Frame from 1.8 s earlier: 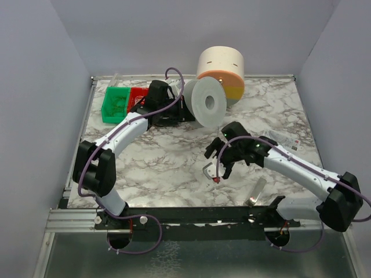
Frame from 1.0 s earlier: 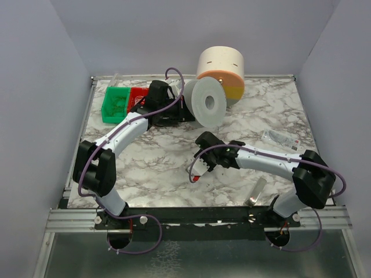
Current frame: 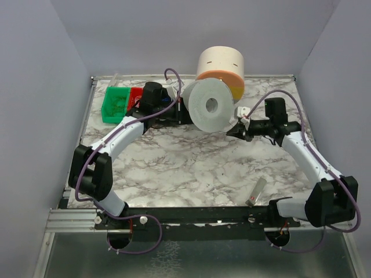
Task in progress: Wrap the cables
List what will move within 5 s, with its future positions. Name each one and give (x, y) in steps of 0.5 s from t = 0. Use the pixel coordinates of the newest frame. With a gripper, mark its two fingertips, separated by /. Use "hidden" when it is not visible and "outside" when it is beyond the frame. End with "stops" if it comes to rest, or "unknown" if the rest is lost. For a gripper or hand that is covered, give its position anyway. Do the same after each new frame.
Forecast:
grey cable spool: (208, 105) (214, 113) (220, 121) (224, 129) (226, 140) (228, 144) (230, 145) (229, 153) (230, 159) stops
robot's left gripper: (196, 121)/(196, 121) (198, 125)/(198, 125) (203, 134)/(203, 134) (208, 141)/(208, 141) (209, 147)/(209, 147) (212, 153)/(212, 153) (214, 155)/(214, 155) (211, 157)/(213, 156) (202, 147)/(209, 146) (184, 129)/(196, 132) (169, 127)/(183, 137)
robot's right gripper: (227, 133)/(227, 133) (240, 118)/(240, 118) (252, 101)/(252, 101) (236, 104)/(236, 104) (223, 109)/(223, 109) (220, 121)/(220, 121) (212, 125)/(212, 125) (211, 131)/(212, 130) (211, 137)/(214, 133) (231, 139)/(234, 130) (261, 171)/(255, 160)

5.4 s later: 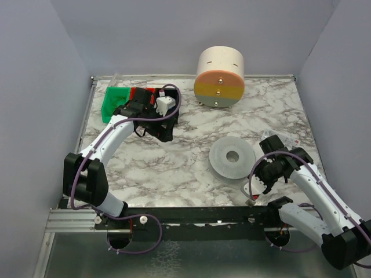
robot's left gripper: (158, 130)/(172, 140) (158, 131)/(172, 140) (158, 132)/(172, 141) (159, 132)/(172, 140) (159, 131)/(172, 140) (160, 131)/(173, 140) (161, 132)/(173, 141) (161, 132)/(174, 141) (161, 132)/(174, 141) (154, 127)/(169, 137) (126, 121)/(147, 129)
robot's right gripper: (263, 178)/(256, 172) (262, 182)/(258, 179) (259, 176)/(259, 176) (254, 175)/(254, 175) (258, 171)/(258, 171) (259, 165)/(259, 165) (256, 151)/(256, 151) (255, 148)/(255, 147) (257, 148)/(258, 145) (269, 139)/(282, 126) (278, 129)/(302, 121)

